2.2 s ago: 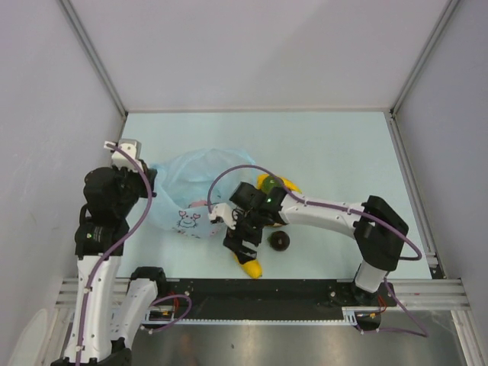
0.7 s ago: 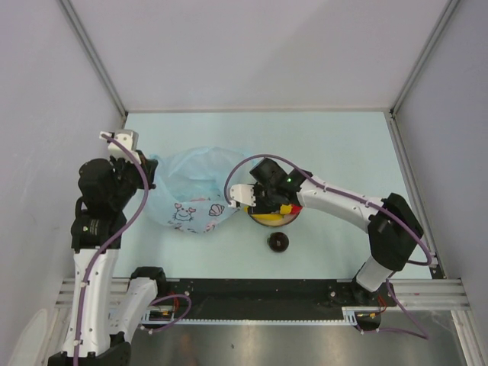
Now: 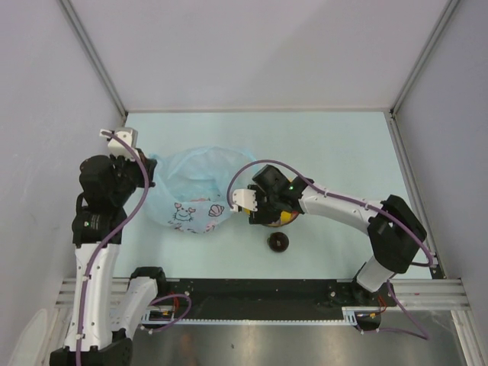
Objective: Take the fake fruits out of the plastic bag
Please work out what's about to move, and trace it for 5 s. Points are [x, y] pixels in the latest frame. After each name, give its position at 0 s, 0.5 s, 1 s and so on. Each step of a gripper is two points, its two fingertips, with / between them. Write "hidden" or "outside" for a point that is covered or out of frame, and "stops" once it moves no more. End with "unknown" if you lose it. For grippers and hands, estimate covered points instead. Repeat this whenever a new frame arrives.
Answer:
yellow oblong fake fruit: [275, 213] [293, 233] [301, 242] [301, 242] [302, 238] hidden hidden hidden hidden hidden hidden
robot's right gripper: [266, 220]/[264, 199] [262, 219]/[262, 192] [293, 211]/[306, 191] [302, 256]/[306, 233] [306, 242]/[307, 236] [291, 225]/[291, 218] [281, 219]/[281, 212] [282, 224]/[282, 205] [280, 225]/[280, 204] [280, 243]/[278, 222] [280, 258]/[271, 234]

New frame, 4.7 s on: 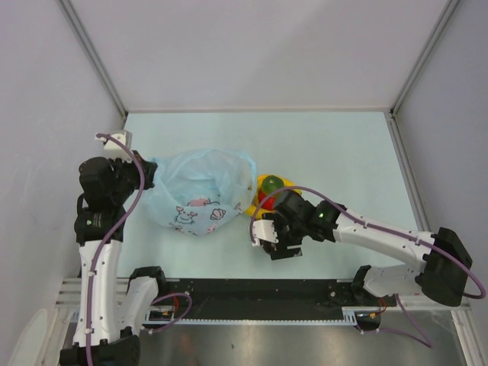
light blue plastic bag: [200, 192] [200, 192] [200, 192] [200, 192] [200, 192] [199, 194] [196, 197] [194, 200] [192, 203] stops
dark brown round fake fruit: [273, 245] hidden hidden hidden hidden hidden hidden hidden hidden [268, 208] [268, 208]
robot's left gripper: [155, 164]/[155, 164] [155, 165]/[155, 165] [156, 165]/[156, 165] [158, 164]/[158, 164] [158, 164]/[158, 164] [158, 164]/[158, 164] [158, 164]/[158, 164] [157, 184]/[157, 184] [150, 209]/[150, 209] [149, 222]/[149, 222] [149, 220]/[149, 220]
robot's right gripper: [282, 253]/[276, 228] [276, 257]/[268, 235] [271, 249]/[267, 235] [277, 210]/[278, 196] [277, 215]/[277, 201] [276, 219]/[277, 198] [274, 219]/[276, 194] [213, 193]/[216, 176] [185, 217]/[191, 201] [162, 221]/[171, 203] [166, 221]/[170, 213]

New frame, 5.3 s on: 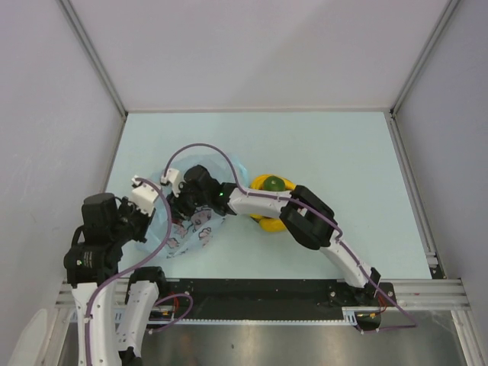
light blue plastic bag: [192, 206] [191, 204] [189, 206] [191, 203] [197, 197] [200, 192] stops
dark red round fake fruit: [176, 218] [172, 215] hidden hidden [181, 203] [219, 195] [285, 182] [293, 191] [289, 199] [287, 203] [286, 204]
robot's left gripper: [150, 217]/[150, 217] [145, 216]/[145, 216] [145, 220]/[145, 220] [146, 220]/[146, 220] [148, 199]/[148, 199] [150, 173]/[150, 173] [149, 169]/[149, 169] [149, 171]/[149, 171] [149, 172]/[149, 172] stops
robot's right gripper: [170, 216]/[173, 209] [173, 212]/[180, 198] [164, 221]/[175, 205] [158, 211]/[164, 203] [190, 200]/[195, 191] [215, 206]/[215, 191] [292, 186]/[299, 176] [292, 197]/[299, 188] [285, 208]/[291, 197] stops

